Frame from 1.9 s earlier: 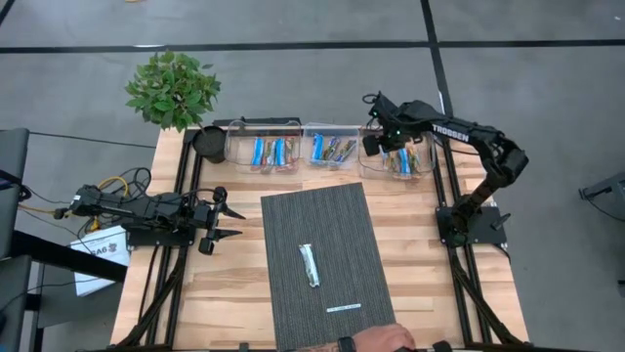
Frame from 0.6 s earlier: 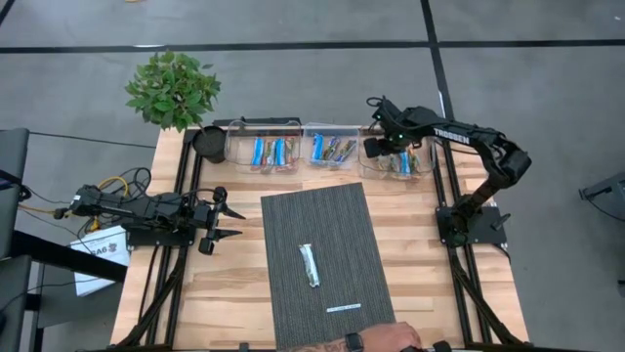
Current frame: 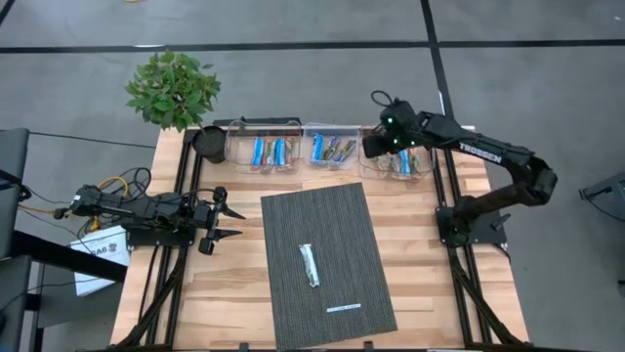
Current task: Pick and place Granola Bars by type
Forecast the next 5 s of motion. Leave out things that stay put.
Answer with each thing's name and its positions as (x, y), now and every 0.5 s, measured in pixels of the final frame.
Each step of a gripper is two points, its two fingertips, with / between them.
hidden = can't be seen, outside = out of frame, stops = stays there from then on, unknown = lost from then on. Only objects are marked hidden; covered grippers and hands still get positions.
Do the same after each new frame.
robot's right gripper: (373, 148)/(376, 147) (355, 171)/(358, 170) (333, 198)/(340, 189) (320, 237)/(324, 223) (315, 261)/(316, 246) (306, 256)/(314, 244) (308, 259)/(320, 253) (303, 265)/(315, 259) (305, 265)/(317, 259) stops

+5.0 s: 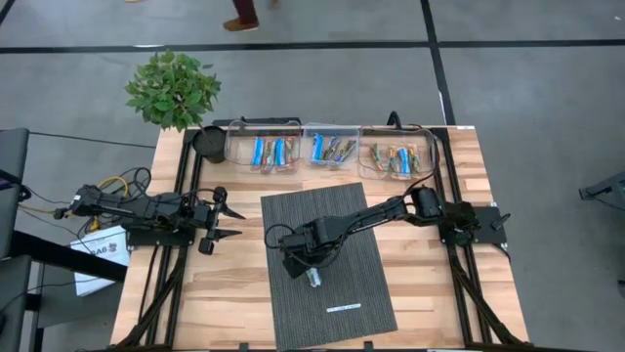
silver-wrapped granola bar: (310, 265) (310, 265) (305, 247) (300, 229) (321, 218) (350, 208) (378, 198) (382, 181) (380, 164) (378, 150) (379, 151)
robot's right gripper: (308, 263)/(313, 260) (309, 261)/(309, 261) (301, 261)/(302, 261) (299, 231)/(299, 231) (310, 212)/(310, 212) (337, 199)/(338, 199) (375, 192)/(375, 192) (394, 193)/(394, 193) (386, 171)/(386, 171) (377, 144)/(377, 144) (377, 145)/(377, 145)

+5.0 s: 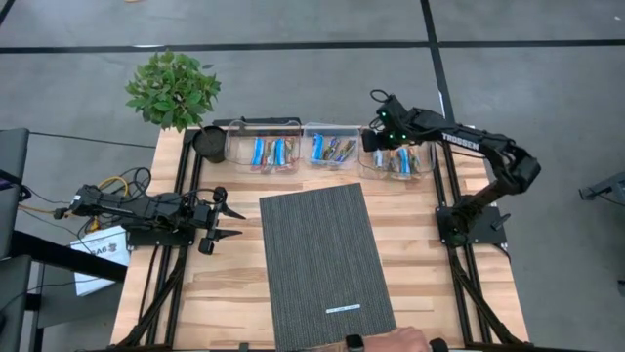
robot's right gripper: (377, 145)/(377, 145) (382, 154)/(382, 154) (384, 155)/(384, 155) (381, 153)/(387, 152) (373, 149)/(380, 146) (367, 199)/(367, 190) (376, 239)/(373, 229) (386, 243)/(382, 234) (389, 239)/(385, 230) (393, 232)/(390, 223) (392, 221)/(390, 212)

